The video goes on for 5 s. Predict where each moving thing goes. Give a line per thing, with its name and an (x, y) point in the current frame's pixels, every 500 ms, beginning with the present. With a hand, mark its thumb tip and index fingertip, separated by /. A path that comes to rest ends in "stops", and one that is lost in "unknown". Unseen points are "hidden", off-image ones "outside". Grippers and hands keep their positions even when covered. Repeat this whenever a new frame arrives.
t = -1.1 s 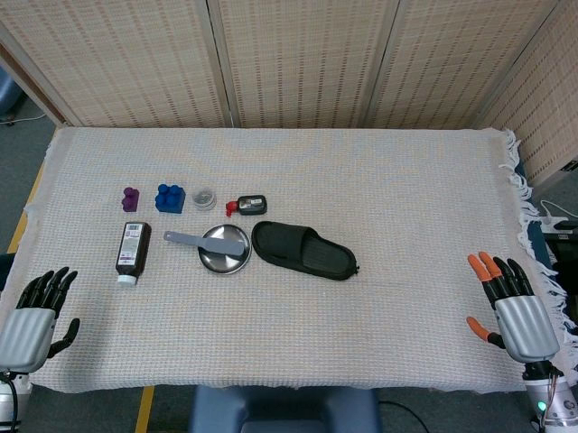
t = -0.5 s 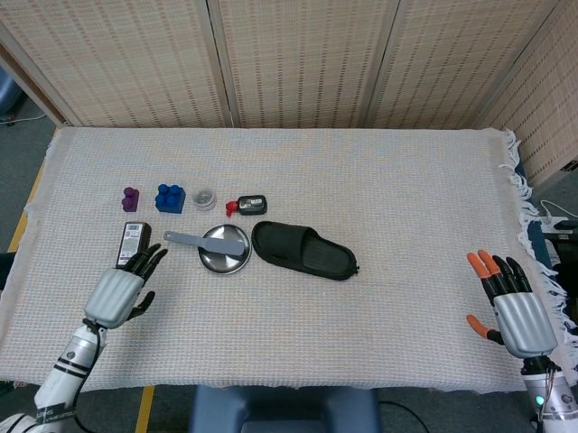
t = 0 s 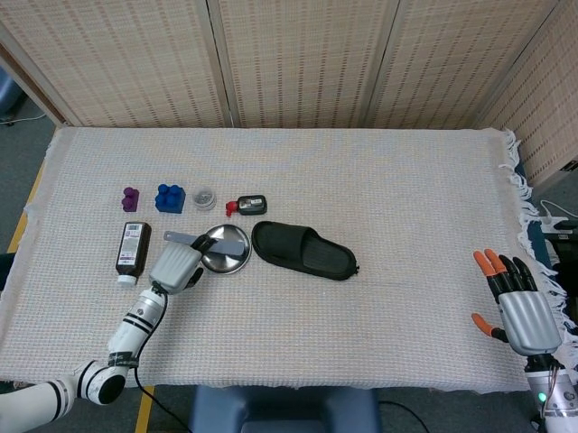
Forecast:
grey shoe brush: (206, 243) (206, 243) (205, 244) (204, 244) (207, 240) (220, 235) (232, 238) (251, 241) (271, 242) (265, 232) (275, 239)
left robot hand: (201, 270)/(214, 241) (208, 260)/(220, 233) (209, 257)/(223, 235) (209, 257)/(222, 234) (215, 254)/(225, 229) (227, 250)/(238, 224) (239, 252)/(249, 226) (256, 255)/(266, 230) (273, 254)/(283, 231) (267, 245)/(275, 220) (276, 252)/(285, 228)
right robot hand: (474, 315)/(476, 253) (476, 315)/(479, 253) (478, 316)/(480, 254) (470, 316)/(469, 255) (433, 305)/(422, 252) (377, 288)/(351, 257) (355, 294)/(329, 266) (355, 296)/(330, 268) (355, 298)/(329, 270) (359, 297)/(333, 270) (360, 297)/(333, 270)

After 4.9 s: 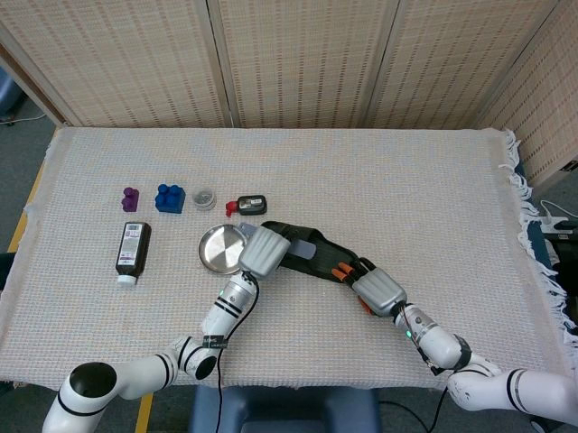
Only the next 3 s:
grey shoe brush: (279, 241) (264, 235) (264, 243) (219, 247) (203, 248) (207, 245) (208, 244)
left robot hand: (280, 254)/(290, 231) (266, 248)/(274, 222) (266, 257)/(276, 233) (226, 259)/(238, 237) (213, 261)/(224, 237) (216, 262)/(228, 234) (209, 267)/(224, 234)
right robot hand: (359, 298)/(333, 271) (360, 296)/(334, 269) (362, 293)/(336, 263) (374, 280)/(349, 241) (386, 280)/(360, 237) (388, 282)/(364, 238) (406, 293)/(384, 243)

